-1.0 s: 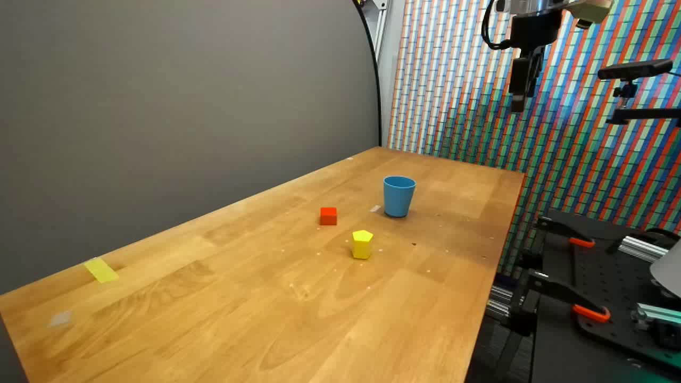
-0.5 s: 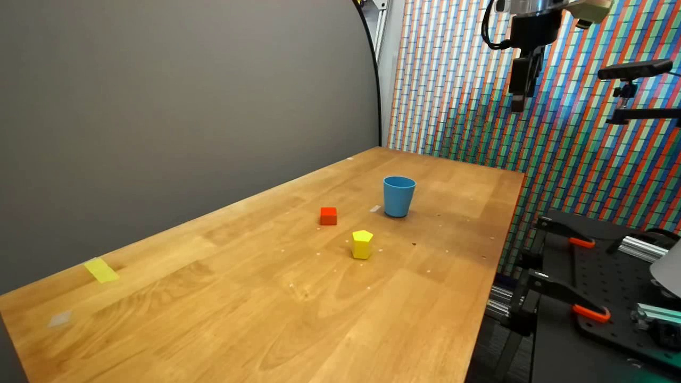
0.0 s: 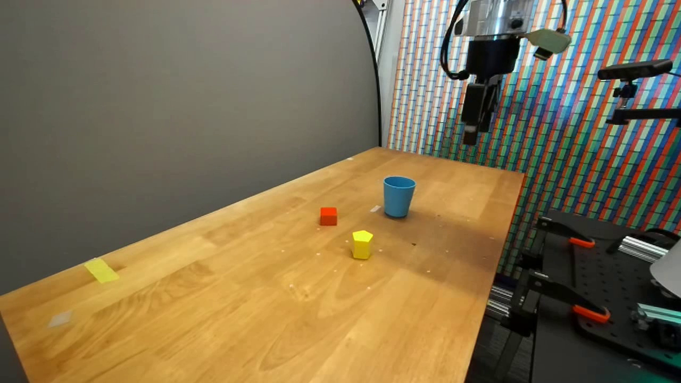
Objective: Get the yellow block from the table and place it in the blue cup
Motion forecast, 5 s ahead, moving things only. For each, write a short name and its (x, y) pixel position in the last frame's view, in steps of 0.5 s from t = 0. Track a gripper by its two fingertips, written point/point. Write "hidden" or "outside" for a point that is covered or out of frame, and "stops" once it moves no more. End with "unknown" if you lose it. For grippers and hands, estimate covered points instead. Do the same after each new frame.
yellow block: (362, 245) (362, 245) (362, 245) (362, 245) (362, 245) (356, 243) (365, 185) (393, 156) (402, 172) hidden hidden
gripper: (481, 132)/(470, 144) (428, 182)/(419, 202) (385, 206)/(377, 231) (373, 213)/(365, 237) (371, 238)/(366, 258) (361, 244)/(358, 256) (366, 188)/(361, 197) (397, 155)/(390, 163) (409, 165)/(401, 174) (410, 162)/(395, 179) (427, 156)/(417, 174)

